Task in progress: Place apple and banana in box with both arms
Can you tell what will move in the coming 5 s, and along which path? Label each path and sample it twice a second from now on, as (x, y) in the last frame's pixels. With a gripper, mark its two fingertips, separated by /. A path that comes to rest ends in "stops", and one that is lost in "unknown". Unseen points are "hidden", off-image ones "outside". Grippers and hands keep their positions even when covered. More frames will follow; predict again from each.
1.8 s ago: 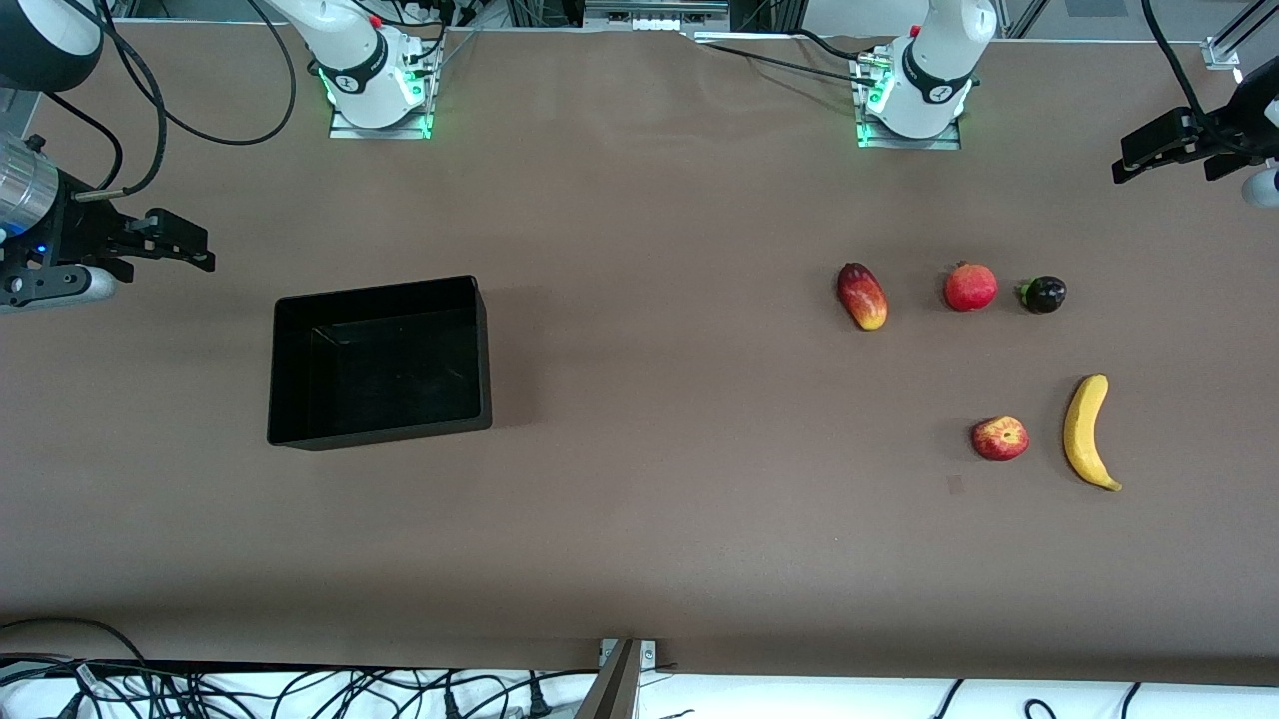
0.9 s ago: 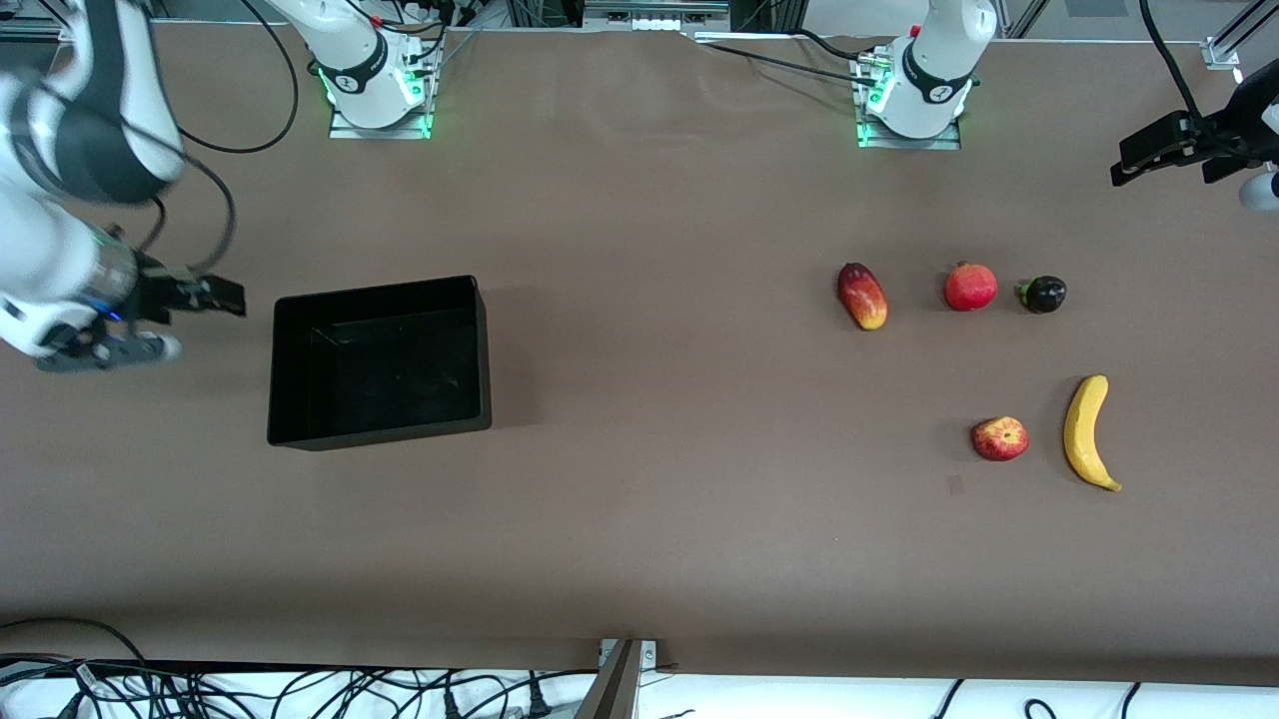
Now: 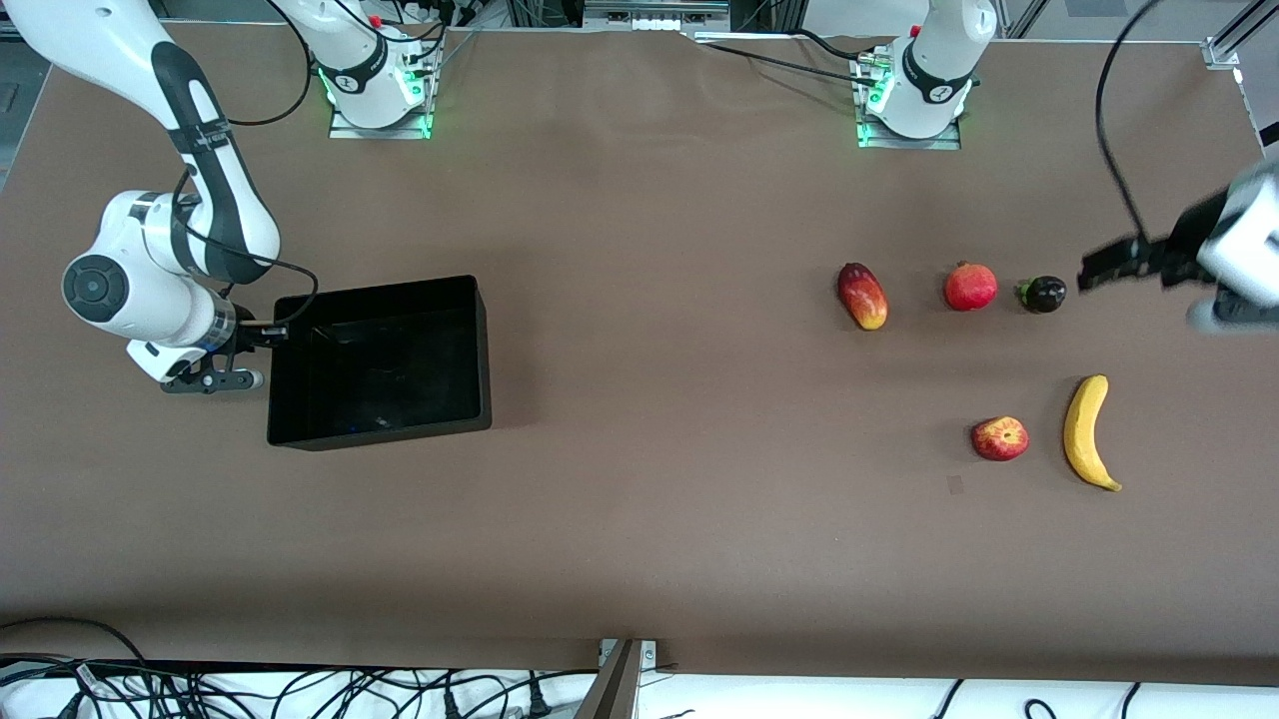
black box: (380, 364) (376, 365) (493, 358) (614, 351) (708, 347) (733, 350) stops
red-yellow apple: (999, 437) (999, 437) (999, 437) (999, 437) (999, 437) (992, 434) (927, 400) hidden hidden hidden hidden
robot's left gripper: (1082, 285)/(1159, 282) (1051, 406)/(1118, 401) (1006, 473)/(1064, 468) (983, 464)/(1037, 460) (972, 454)/(1021, 449) (974, 454)/(1010, 449) (902, 420)/(938, 407) (812, 365)/(850, 349) (732, 336)/(770, 327) (684, 315)/(719, 310) (671, 318)/(705, 314)
robot's right gripper: (252, 345)/(297, 343) (281, 352)/(286, 352) (356, 365)/(358, 364) (507, 331)/(509, 331) (614, 321)/(616, 320) (628, 325)/(640, 325) (504, 359)/(558, 363) (295, 306)/(362, 309) (176, 245)/(243, 246) (159, 239)/(230, 240) (156, 242)/(229, 241)

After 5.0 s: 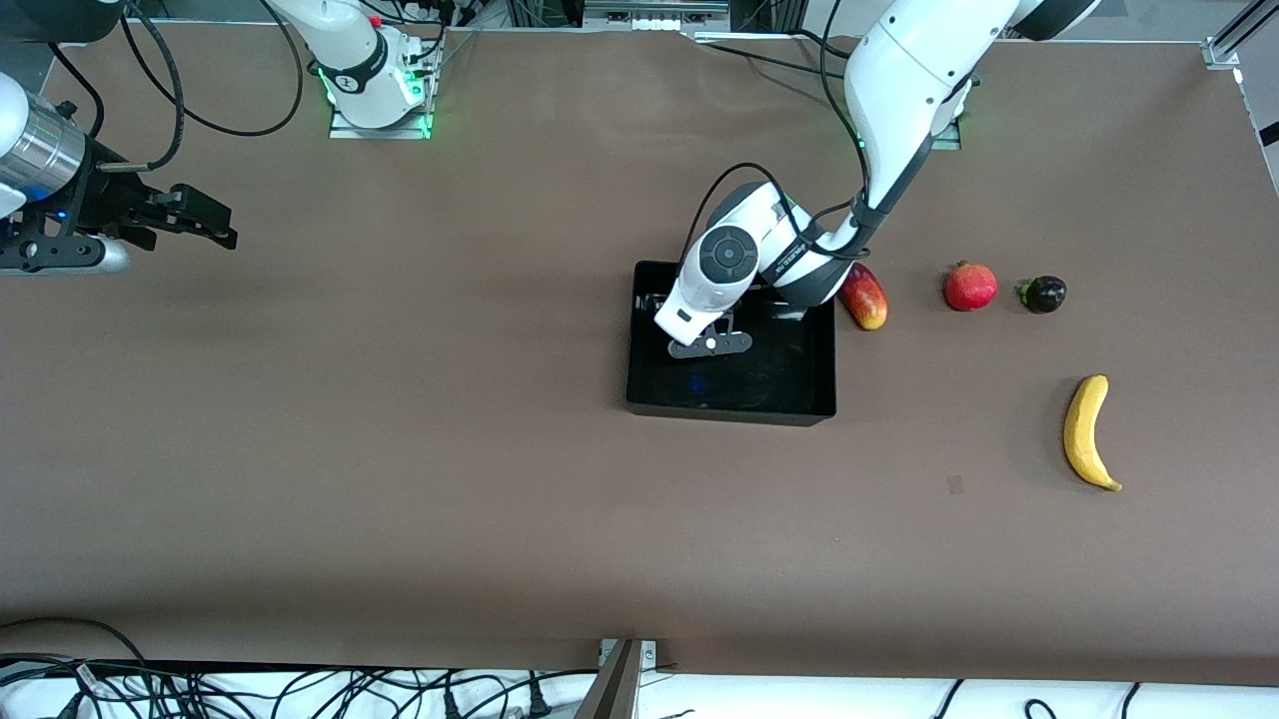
yellow banana: (1087, 433) (1087, 433) (1087, 433) (1087, 433) (1087, 433) (1087, 433) (1087, 436) (1087, 439) (1015, 412) (917, 375) (836, 354)
robot's left gripper: (672, 318)/(706, 314) (671, 313)/(720, 304) (781, 307)/(839, 296) (975, 370)/(1039, 373) (1065, 420)/(1129, 431) (1051, 450)/(1109, 462) (1045, 452)/(1101, 462) (1058, 450)/(1086, 456) (1007, 400)/(1011, 401) (923, 379)/(927, 379) (808, 361)/(812, 359)

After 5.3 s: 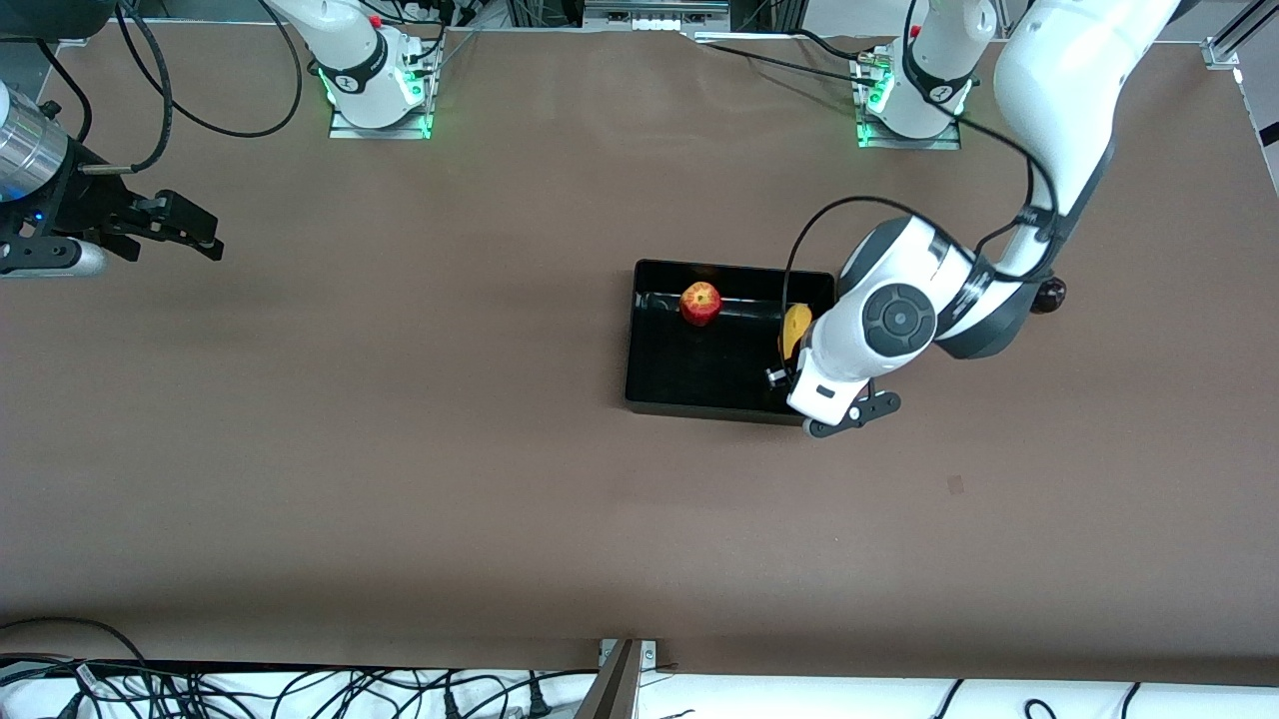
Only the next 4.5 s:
robot's left gripper: (788, 376)/(792, 374) (782, 377)/(786, 376) (776, 373)/(780, 372) (767, 372)/(773, 369) (756, 379)/(791, 365) (758, 373)/(805, 351) (804, 337)/(858, 312) (936, 284)/(1007, 275) (1077, 233)/(1161, 228) (1128, 221)/(1216, 222)

